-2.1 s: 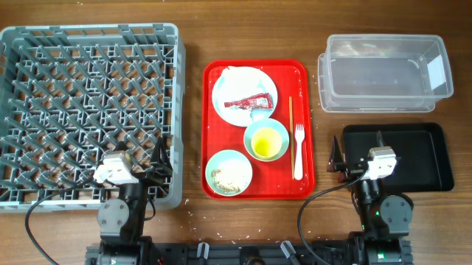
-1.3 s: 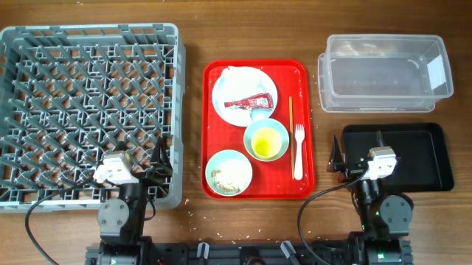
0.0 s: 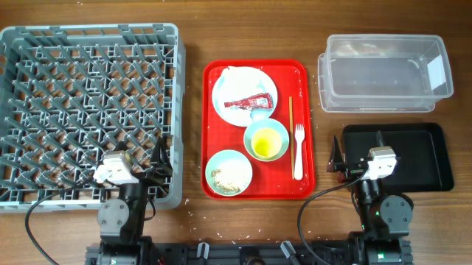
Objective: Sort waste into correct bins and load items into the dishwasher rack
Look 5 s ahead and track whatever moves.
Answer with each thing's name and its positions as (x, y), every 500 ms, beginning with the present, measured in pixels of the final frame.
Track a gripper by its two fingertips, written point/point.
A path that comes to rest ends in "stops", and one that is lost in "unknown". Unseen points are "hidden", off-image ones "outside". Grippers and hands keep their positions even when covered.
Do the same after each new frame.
crumpled white napkin: (239, 79) (239, 79) (239, 79) (239, 79) (239, 79) (249, 73) (263, 63) (277, 54) hidden hidden (375, 88)
crumpled white napkin: (242, 110) (242, 110) (242, 110) (242, 110) (242, 110) (242, 110) (242, 110) (242, 110) (242, 110) (242, 110) (250, 104)
robot's right gripper: (335, 136)/(376, 132) (331, 136)/(345, 136) (356, 116)/(376, 109) (255, 71)/(291, 64) (232, 65)/(255, 69) (235, 79)/(250, 90) (239, 89)/(241, 90) (284, 35)/(284, 36) (382, 43)/(392, 53) (245, 63)/(264, 61) (245, 92)/(259, 91)

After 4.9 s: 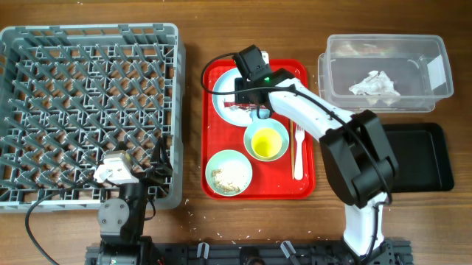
crumpled white napkin: (242, 110) (282, 79) (322, 49) (341, 44) (344, 56) (348, 69) (350, 74) stops
red wrapper: (249, 103) (245, 103) (241, 103) (240, 103) (240, 103) (240, 103) (240, 103) hidden (337, 65) (372, 83) (372, 83)
robot's right gripper: (241, 90)/(263, 89) (263, 84)/(263, 84) (286, 47)/(286, 47) (363, 44)/(384, 60) (234, 74)/(261, 62) (223, 115)/(239, 101) (232, 105)/(240, 98) (243, 97)/(243, 97) (357, 33)/(357, 33) (337, 39)/(349, 47) (205, 88)/(238, 73)

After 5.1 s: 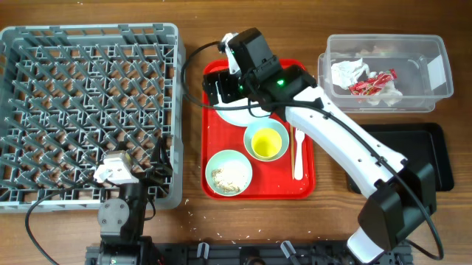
pale green bowl: (229, 173) (229, 173) (229, 173) (229, 173) (230, 173) (235, 172) (247, 169) (243, 165) hidden (267, 118) (349, 127)
yellow cup: (266, 142) (266, 142) (266, 142) (266, 142) (266, 142) (269, 141) (278, 137) (280, 136) (286, 131) (299, 126) (293, 130)
light blue bowl: (266, 140) (266, 140) (266, 140) (266, 140) (266, 140) (268, 139) (275, 134) (277, 133) stops
rice and food scraps: (228, 178) (228, 178) (228, 178) (228, 178) (229, 178) (235, 178) (246, 175) (242, 172) hidden hidden hidden
robot's right gripper: (204, 86)/(238, 75) (213, 82)/(217, 82) (226, 118)/(242, 117) (205, 170)/(224, 166) (204, 182)/(220, 177) (216, 182)/(229, 179) (223, 167)/(230, 166) (222, 168)/(222, 168) (226, 154)/(227, 154) (245, 123)/(245, 122) (328, 99)/(329, 99)

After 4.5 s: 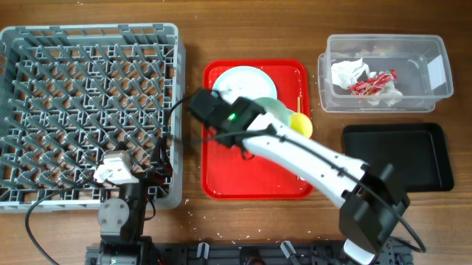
pale green bowl: (267, 118) (349, 127) (412, 135) (403, 138) (412, 129) (377, 110) (314, 84) (251, 78) (241, 91) (234, 91) (234, 91)
yellow cup: (299, 126) (293, 130) (288, 133) stops
rice and food scraps: hidden hidden (410, 137) (406, 149) (405, 159) (404, 163) stops
robot's left gripper: (124, 142)/(159, 138) (124, 142)/(159, 138) (124, 142)/(159, 138) (124, 142)/(159, 138) (124, 142)/(159, 138) (124, 142)/(159, 138) (124, 142)/(159, 138) (124, 142)/(160, 138) (124, 142)/(160, 138) (124, 142)/(160, 138) (141, 133)/(171, 138)
robot's right gripper: (245, 123)/(245, 122) (328, 99)/(329, 99) (402, 117)/(403, 117) (417, 122)/(417, 122) (432, 124)/(432, 124) (439, 117)/(438, 117) (353, 96)/(353, 97) (219, 89)/(219, 89) (238, 86)/(245, 86) (342, 75)/(371, 98) (336, 85)/(365, 107)

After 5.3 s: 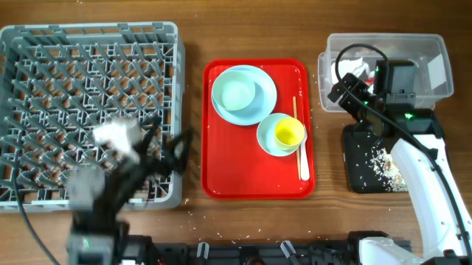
pale green bowl: (234, 91) (234, 91) (234, 91) (234, 91) (217, 86) (132, 61) (114, 59) (107, 69) (97, 81) (88, 94) (88, 94)
robot's left gripper: (158, 119)/(189, 133) (200, 86)/(239, 88) (246, 88)/(267, 93) (253, 96)/(260, 98) (257, 93)/(257, 93) (138, 43)/(138, 43) (101, 51)/(101, 51) (81, 56)/(81, 56) (55, 93)/(53, 85) (168, 71)/(175, 67) (262, 103)/(276, 108)

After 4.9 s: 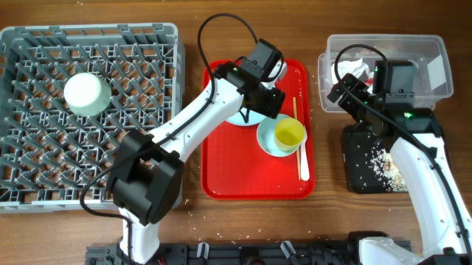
yellow cup: (288, 133) (288, 133) hidden hidden (150, 83) (132, 96) (108, 111) (99, 116) (96, 122) (93, 133) (94, 137)
robot's left gripper: (260, 100)/(280, 108) (286, 121)/(299, 129) (296, 138)/(307, 148) (297, 146)/(297, 146) (191, 71)/(191, 71) (108, 105)/(107, 105) (84, 109)/(84, 109) (85, 109)/(84, 109) (83, 117)/(83, 117) (67, 144)/(67, 141) (110, 103)/(110, 103)

